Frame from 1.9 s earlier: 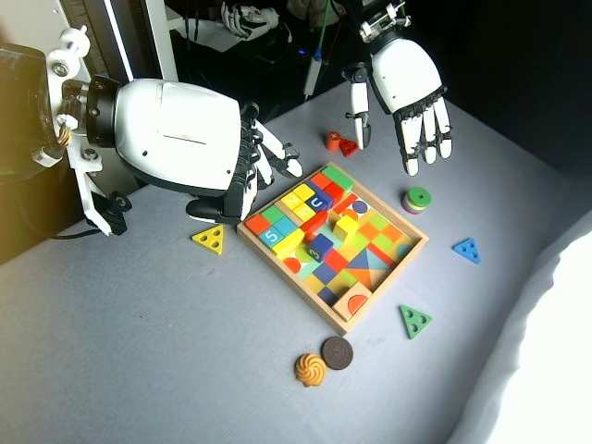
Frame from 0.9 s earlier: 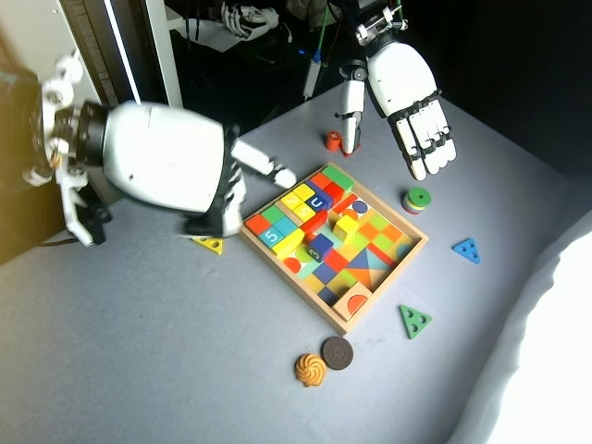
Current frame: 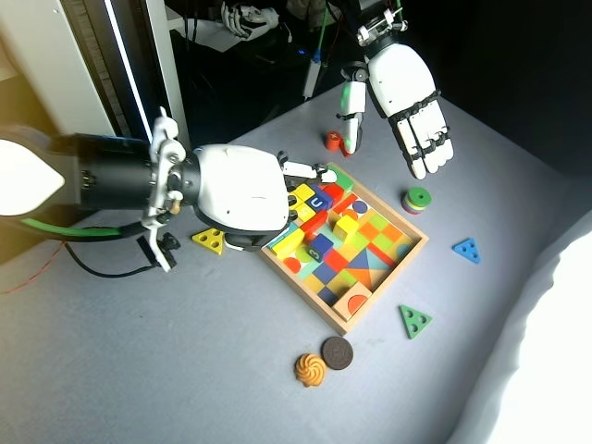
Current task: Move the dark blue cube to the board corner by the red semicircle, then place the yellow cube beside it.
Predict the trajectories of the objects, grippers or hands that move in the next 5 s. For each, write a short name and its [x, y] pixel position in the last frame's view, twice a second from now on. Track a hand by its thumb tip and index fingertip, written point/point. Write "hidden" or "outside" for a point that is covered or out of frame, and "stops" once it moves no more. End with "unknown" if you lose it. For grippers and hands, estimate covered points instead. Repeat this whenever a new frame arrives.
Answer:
dark blue cube: [320, 247] [320, 247] [320, 247] hidden hidden hidden hidden hidden [325, 267] [329, 282] [332, 292]
left robot hand: [292, 196]/[333, 177] [304, 217]/[338, 207] [311, 223]/[342, 208] [312, 228]/[340, 209] [310, 237]/[334, 223] [309, 243]/[330, 233] [308, 246]/[329, 237] [310, 254]/[329, 246] [311, 264]/[330, 257] [316, 280]/[334, 275] [323, 288]/[343, 283]

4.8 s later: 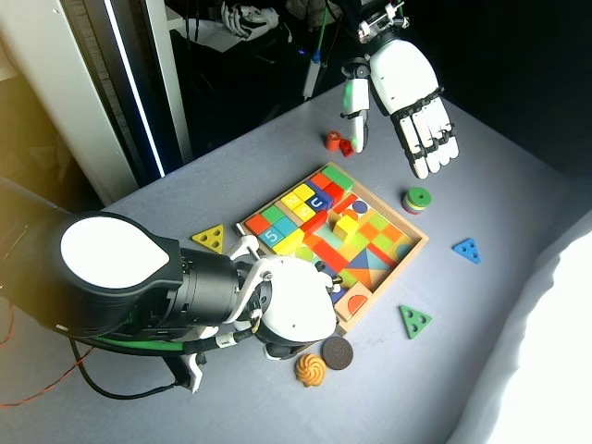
left robot hand: [319, 291]/[338, 287] [330, 283]/[350, 277] [340, 275]/[363, 268] [347, 262]/[370, 253] [337, 229]/[358, 217] [335, 225]/[356, 213] [335, 227]/[356, 216] [336, 228]/[357, 219] [337, 228]/[357, 220] [336, 229]/[356, 221] [335, 234]/[355, 226]

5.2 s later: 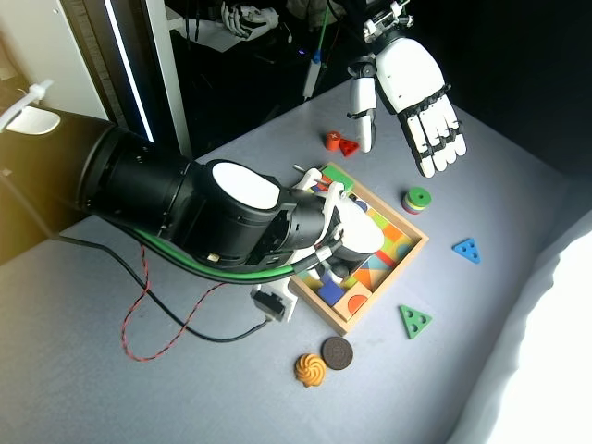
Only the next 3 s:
left robot hand: [334, 240]/[354, 231] [335, 254]/[355, 246] [337, 272]/[358, 265] [334, 281]/[356, 274] [331, 289]/[353, 282] [335, 290]/[360, 280] [352, 285]/[385, 265]

